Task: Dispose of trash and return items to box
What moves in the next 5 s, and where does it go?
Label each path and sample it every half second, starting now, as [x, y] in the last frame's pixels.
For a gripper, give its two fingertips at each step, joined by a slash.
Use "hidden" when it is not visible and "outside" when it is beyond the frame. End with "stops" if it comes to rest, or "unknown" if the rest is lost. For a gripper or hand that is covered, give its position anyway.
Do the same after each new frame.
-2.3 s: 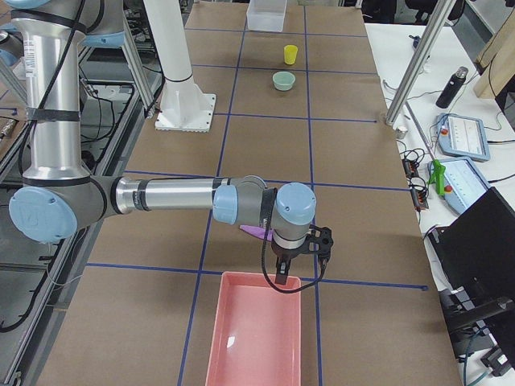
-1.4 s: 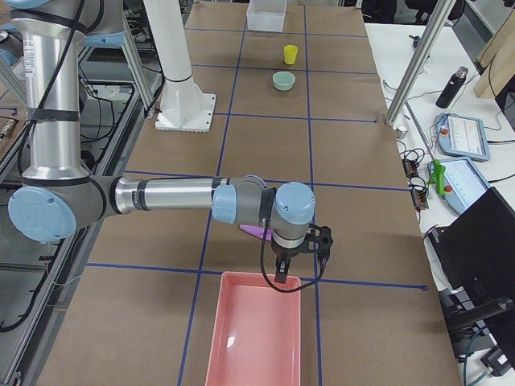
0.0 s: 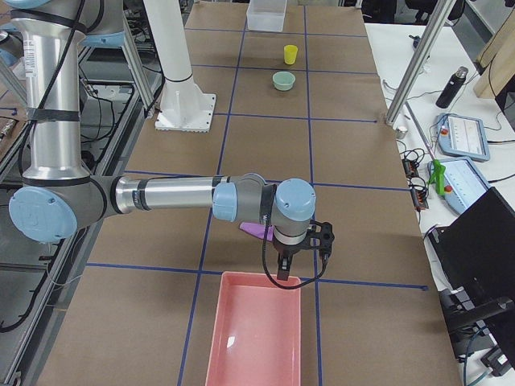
yellow cup: [291, 55] [291, 55] [291, 55] [291, 55] [291, 55] [290, 52] [286, 41] [280, 24] [274, 7] [271, 1] [269, 3]
robot's left gripper: outside/[288, 2] outside/[297, 5] [296, 23]/[299, 28] [290, 41]/[293, 47] [286, 48]/[288, 54] [286, 53]/[287, 55] [289, 37]/[289, 37] [281, 16]/[281, 16] outside/[272, 0] outside outside

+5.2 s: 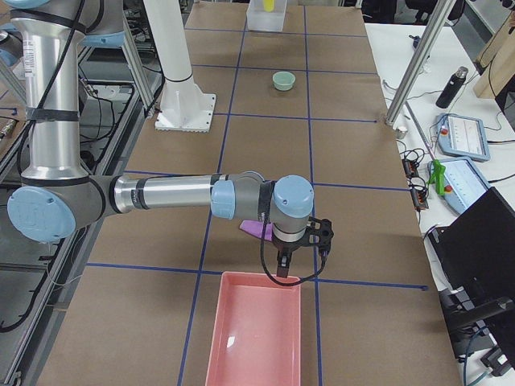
yellow cup: [269, 3] [269, 8] [269, 12] stops
robot's left gripper: [267, 2]/[267, 2] [265, 9]/[265, 9] [267, 13]/[267, 14] [269, 13]/[268, 15] [277, 4]/[276, 8] outside outside outside/[300, 1] [297, 1]/[301, 6] [297, 3]/[300, 8] [297, 5]/[299, 10]
robot's right gripper: [286, 243]/[283, 272] [286, 243]/[282, 272] [286, 242]/[283, 272] [286, 242]/[283, 272] [285, 243]/[282, 272] [282, 235]/[280, 262] [279, 215]/[278, 239] [277, 201]/[275, 223] [272, 205]/[271, 226] [277, 208]/[276, 225] [274, 216]/[274, 217]

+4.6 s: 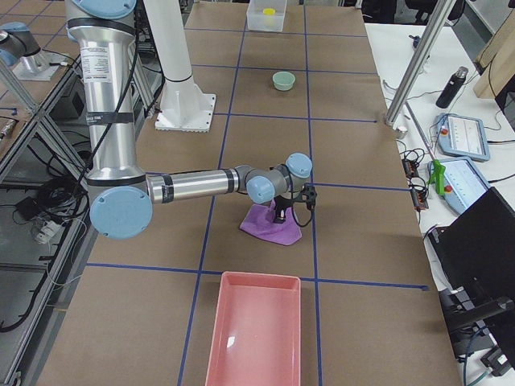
pale green bowl: [283, 80] [283, 80] [283, 80] [283, 80] [284, 80] [285, 80] [286, 80] [294, 71] [304, 58] [310, 32] [315, 10]
purple cloth: [271, 224] [274, 214] [277, 205] [281, 213] [284, 229] [283, 239] [282, 249] [272, 282] [260, 323] [255, 342] [253, 353]
robot's left gripper: [297, 4]/[300, 8] [296, 6]/[299, 10] [294, 22]/[298, 27] [288, 50]/[292, 56] [282, 65]/[286, 72] [282, 78]/[286, 84] [283, 80]/[283, 80] [284, 75]/[284, 75] [298, 59]/[298, 59] [313, 31]/[313, 31] [310, 2]/[310, 3]
robot's right gripper: [276, 210]/[276, 224] [275, 214]/[275, 215] [278, 191]/[278, 192] [287, 197]/[287, 197] [289, 214]/[289, 215] [289, 226]/[289, 227] [287, 235]/[287, 236] [281, 249]/[281, 249] [266, 306]/[266, 307] [262, 321]/[263, 338] [280, 276]/[280, 310]

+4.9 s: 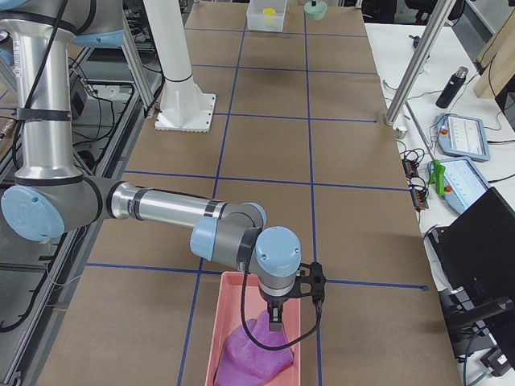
pale green bowl: [315, 10] hidden hidden hidden hidden [269, 8] stops
robot's left gripper: [312, 9]/[312, 9] outside outside outside outside outside outside outside outside outside outside
robot's right gripper: [275, 287]/[275, 320] [291, 240]/[290, 271] [294, 218]/[293, 246] [293, 215]/[292, 243] [293, 215]/[291, 243] [293, 215]/[291, 243] [293, 215]/[291, 243] [290, 216]/[289, 244] [279, 228]/[275, 256] [272, 245]/[266, 274] [273, 247]/[267, 276]

